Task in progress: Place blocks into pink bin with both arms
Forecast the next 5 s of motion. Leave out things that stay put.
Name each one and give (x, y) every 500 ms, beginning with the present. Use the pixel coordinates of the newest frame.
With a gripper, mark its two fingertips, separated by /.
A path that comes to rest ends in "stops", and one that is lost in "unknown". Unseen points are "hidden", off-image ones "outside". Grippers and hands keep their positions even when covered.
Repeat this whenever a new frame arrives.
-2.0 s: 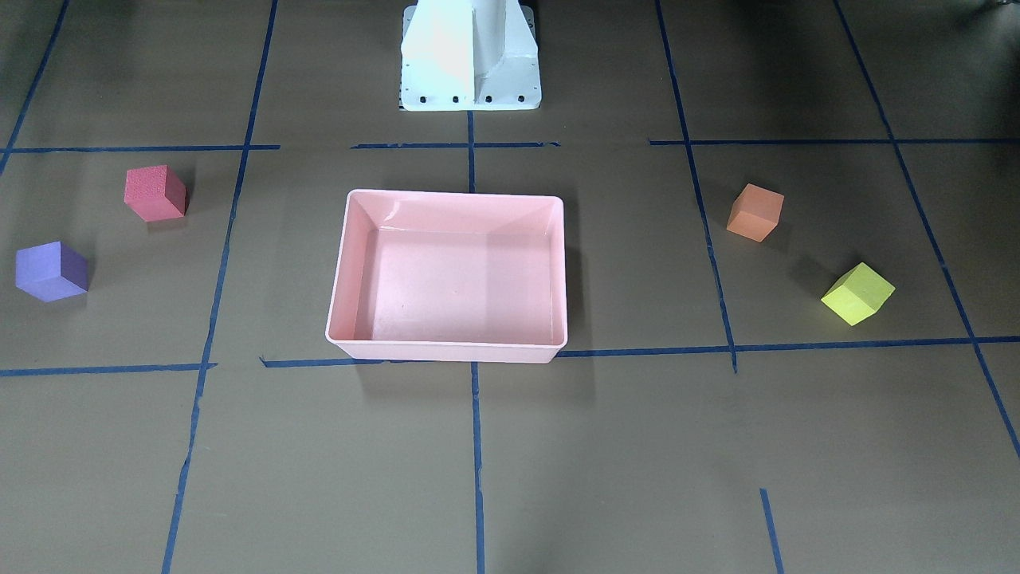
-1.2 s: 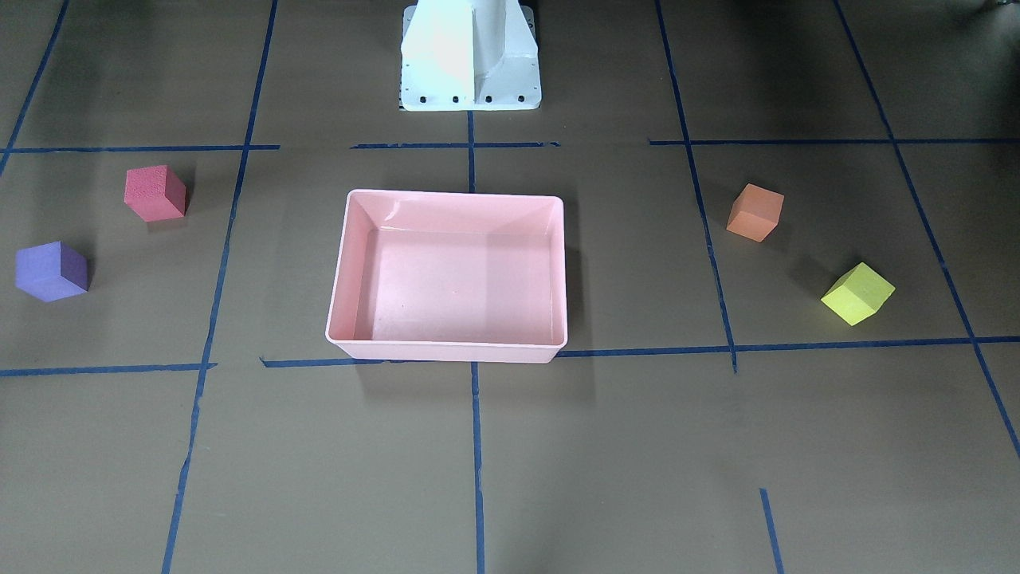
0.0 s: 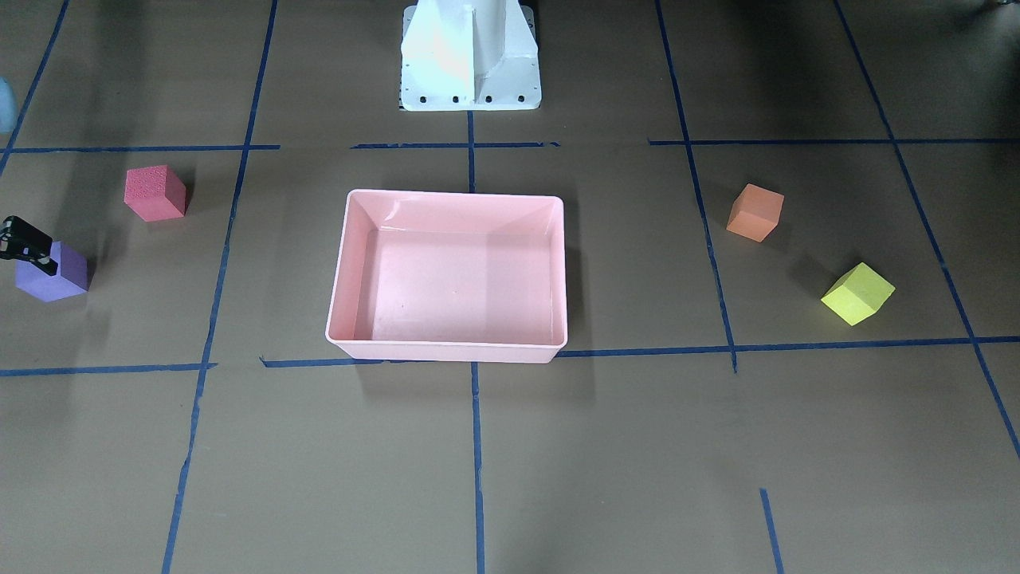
purple block: (51, 271) (51, 271) (51, 271) (57, 270) (111, 267) (239, 271) (366, 275) (418, 283) stops
robot's left gripper: outside outside outside outside outside outside outside outside outside (963, 290)/(908, 254) (938, 307)/(887, 271)
robot's right gripper: (52, 271)/outside (72, 267)/(11, 280) (85, 267)/(27, 280) (88, 270)/(46, 280) (125, 263)/(81, 272) (271, 255)/(225, 257) (410, 244)/(365, 240) (428, 246)/(364, 240) (334, 281)/(262, 281) (127, 313)/(43, 329) outside

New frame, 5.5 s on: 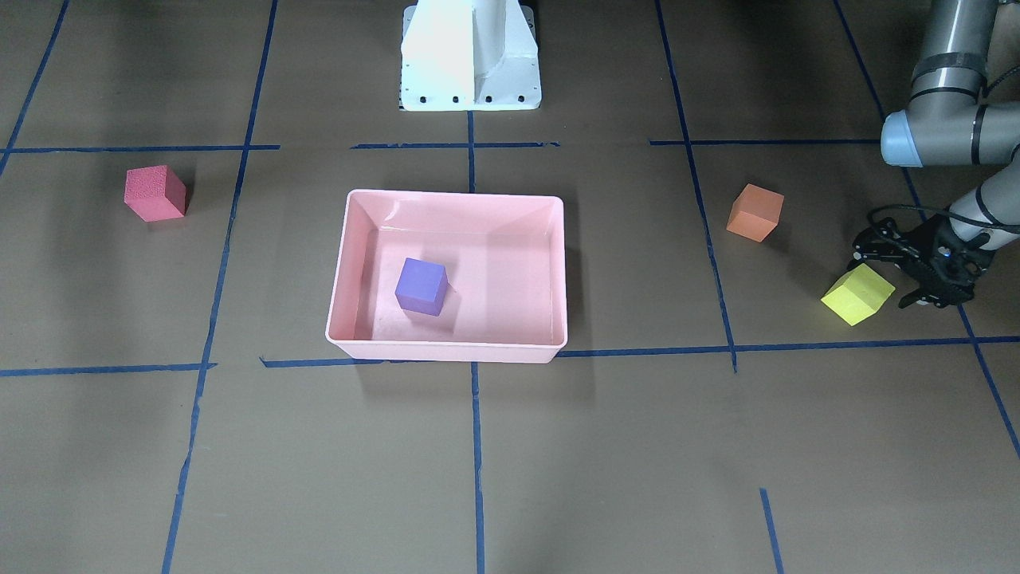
yellow block: (857, 293) (854, 292) (821, 289) (773, 285) (725, 281) (545, 233) (520, 246) (501, 261) (494, 266) stops
robot's left gripper: (901, 304)/(852, 270) (881, 303)/(835, 269) (854, 304)/(823, 280) (825, 317)/(796, 296) (744, 289)/(708, 272) (562, 232)/(523, 224) (530, 222)/(465, 217) (539, 225)/(474, 220) stops
robot's right gripper: outside outside outside outside outside outside (6, 220)/outside (115, 212)/(53, 222) (159, 199)/(101, 208) (175, 194)/(119, 204) (177, 191)/(125, 200)

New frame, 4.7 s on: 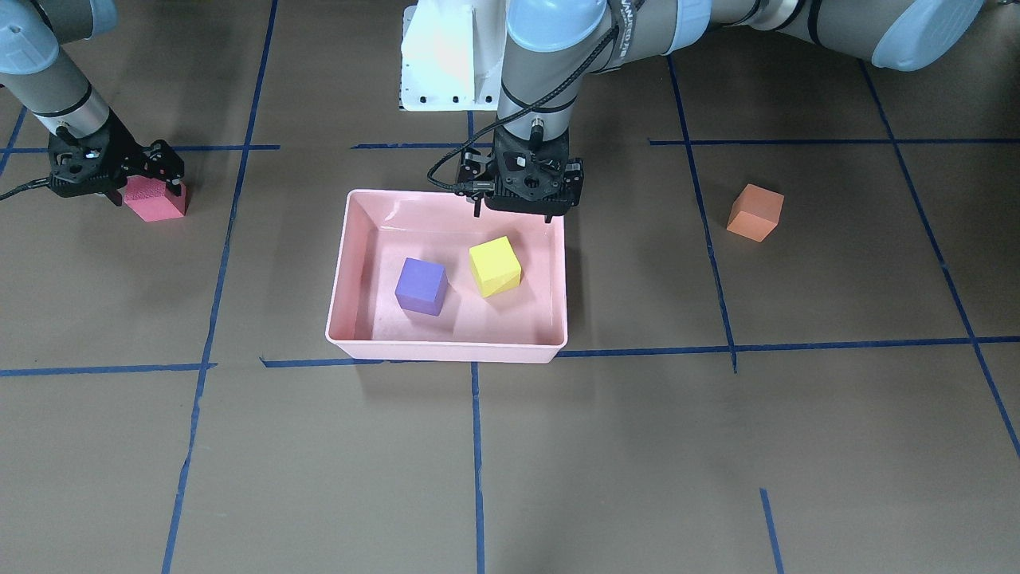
red block: (155, 193) (172, 190) (188, 188) (239, 202) (307, 226) (375, 249) stops
robot's left gripper: (542, 223)/(478, 217) (544, 223)/(479, 217) (589, 218)/(527, 204) (676, 222)/(615, 198) (748, 224)/(688, 194) (771, 223)/(712, 195) (808, 219)/(752, 195) (802, 227)/(747, 211) (786, 225)/(733, 209) (782, 225)/(731, 210) (773, 225)/(727, 211)
robot's right gripper: (178, 192)/(121, 201) (176, 191)/(136, 198) (196, 177)/(157, 184) (303, 199)/(259, 200) (385, 207)/(337, 202) (380, 200)/(315, 195) (301, 212)/(231, 215) (159, 215)/(82, 227) (101, 213)/(22, 228) stops

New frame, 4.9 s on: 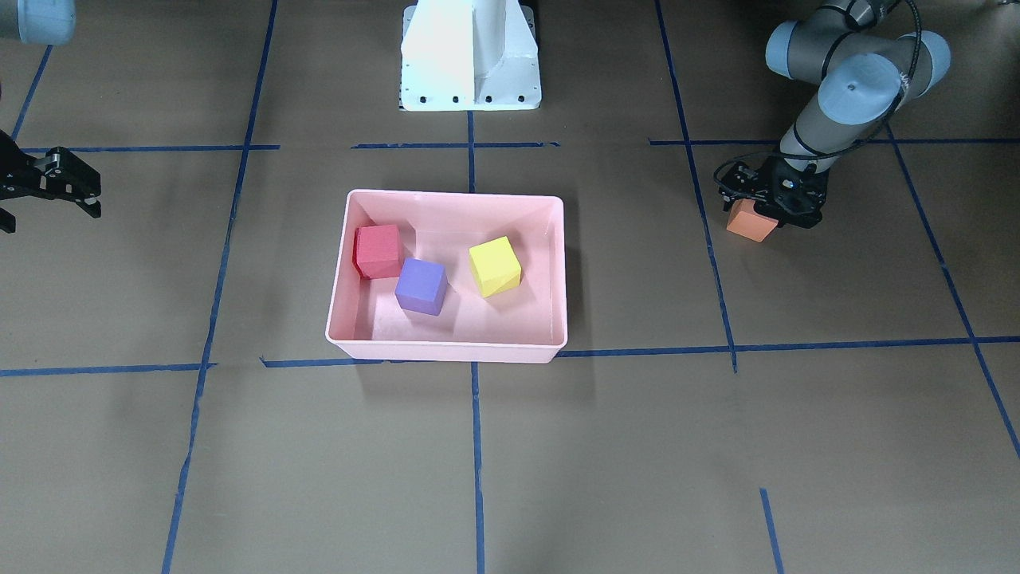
orange block: (755, 212) (750, 209) (723, 209) (651, 215) (588, 243) (531, 284) (474, 325) stops
robot's left gripper: (776, 225)/(727, 211) (768, 224)/(728, 211) (754, 216)/(721, 205) (687, 216)/(648, 208) (548, 248)/(504, 247) (530, 267)/(462, 265) (647, 273)/(581, 262) (881, 281)/(813, 257) outside/(1015, 199) outside outside
robot's right gripper: (95, 212)/(16, 226) (86, 212)/(6, 227) (8, 225)/outside outside outside outside outside outside stops

